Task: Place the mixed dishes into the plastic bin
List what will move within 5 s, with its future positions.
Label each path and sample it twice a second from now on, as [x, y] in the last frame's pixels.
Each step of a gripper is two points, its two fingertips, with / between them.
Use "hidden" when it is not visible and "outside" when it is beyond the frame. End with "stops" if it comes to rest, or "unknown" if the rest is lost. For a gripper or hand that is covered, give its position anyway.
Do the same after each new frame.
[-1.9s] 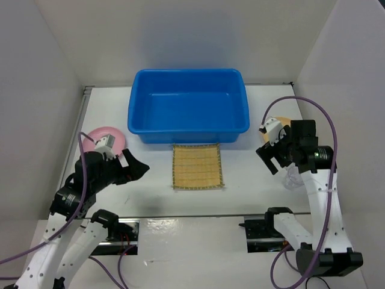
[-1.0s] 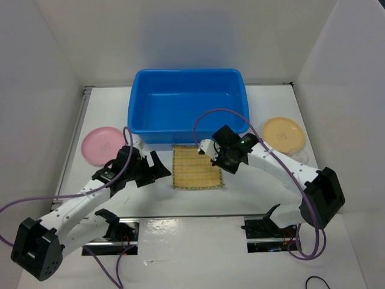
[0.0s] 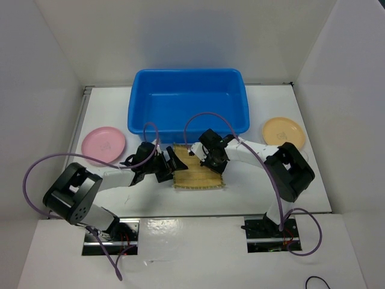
woven bamboo mat: [198, 166] [201, 165] [204, 165] [207, 144] [207, 111] [206, 84] [209, 96] [214, 104] [214, 107] stops
robot's left gripper: [174, 177]/[187, 168] [180, 180]/[186, 175] [188, 182]/[197, 177] [195, 176]/[195, 176] [193, 159]/[194, 159] [189, 103]/[189, 103] [193, 107]/[194, 107] [202, 114]/[204, 112] [179, 104]/[195, 99] [88, 121]/[108, 108] [91, 160]/[103, 143]
robot's right gripper: [217, 173]/[217, 173] [218, 173]/[218, 173] [221, 171]/[221, 171] [224, 169]/[224, 169] [268, 132]/[268, 132] [292, 140]/[299, 139] [290, 141]/[300, 139] [291, 141]/[302, 139] [289, 141]/[302, 139] [287, 141]/[302, 138] [282, 142]/[304, 136]

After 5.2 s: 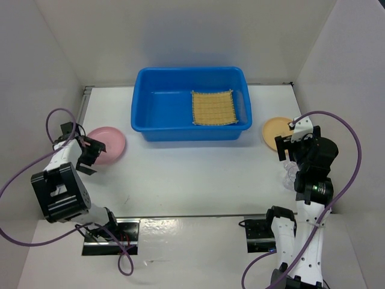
pink plate: [103, 145] [105, 144] [95, 112] [120, 82] [203, 79] [211, 101] [213, 108] stops
robot's left gripper: [96, 170]/[105, 152] [101, 166]/[106, 155] [95, 147]/[95, 147] [105, 76]/[105, 76] [182, 86]/[182, 86] [192, 106]/[192, 106] [192, 109]/[198, 107] [177, 88]/[192, 84] [123, 99]/[148, 94] [117, 146]/[140, 144] [117, 147]/[140, 146]
robot's right gripper: [281, 142]/[304, 136] [281, 142]/[305, 136] [280, 142]/[305, 136] [280, 142]/[305, 136] [280, 143]/[304, 136] [280, 143]/[304, 136] [280, 143]/[304, 136] [281, 143]/[304, 138] [291, 144]/[312, 142] [289, 153]/[308, 154] [296, 153]/[296, 153]

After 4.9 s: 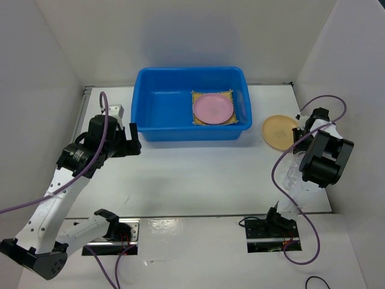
yellow plate: [282, 132] [282, 132] [282, 132] [281, 133] [278, 132] [285, 70] [240, 73] [222, 100] [215, 100] [214, 106] [214, 107]
robot's left gripper: [117, 146]/[140, 145] [116, 147]/[139, 146] [116, 148]/[138, 146] [115, 148]/[138, 146] [114, 148]/[137, 146] [113, 149]/[136, 147] [112, 150]/[135, 148] [113, 150]/[136, 148] [114, 150]/[137, 148] [114, 150]/[137, 148] [110, 150]/[133, 148]
robot's right gripper: [294, 153]/[297, 153] [293, 147]/[305, 148] [292, 141]/[307, 143] [288, 144]/[297, 147] [301, 131]/[301, 131] [316, 70]/[316, 70] [265, 62]/[265, 62] [235, 92]/[235, 92] [229, 88]/[229, 88] [222, 92]/[236, 81] [261, 93]/[284, 81]

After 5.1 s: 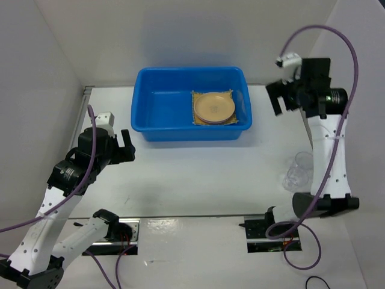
clear plastic cup: [302, 164] [302, 163] [301, 161] [301, 160] hidden hidden hidden [182, 118] stops
robot's right gripper: [274, 107]/[297, 97] [292, 159]/[313, 156] [287, 164]/[298, 162] [303, 131]/[303, 131] [231, 82]/[231, 82] [183, 106]/[183, 106] [177, 121]/[177, 121] [175, 123]/[178, 117] [201, 87]/[220, 71] [314, 145]/[340, 139] [317, 179]/[339, 180]

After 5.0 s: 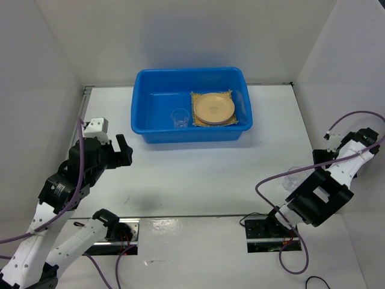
clear plastic cup: [295, 179] [295, 179] [293, 152] [279, 82] [238, 88] [188, 106] [162, 119] stops
robot's right gripper: [316, 180]/[337, 180] [304, 178]/[320, 179] [312, 172]/[312, 172] [290, 73]/[290, 73] [204, 76]/[204, 76] [168, 105]/[168, 105] [167, 116]/[167, 116] [162, 122]/[168, 107] [174, 89]/[193, 70] [229, 87]/[252, 70] [292, 137]/[317, 126]

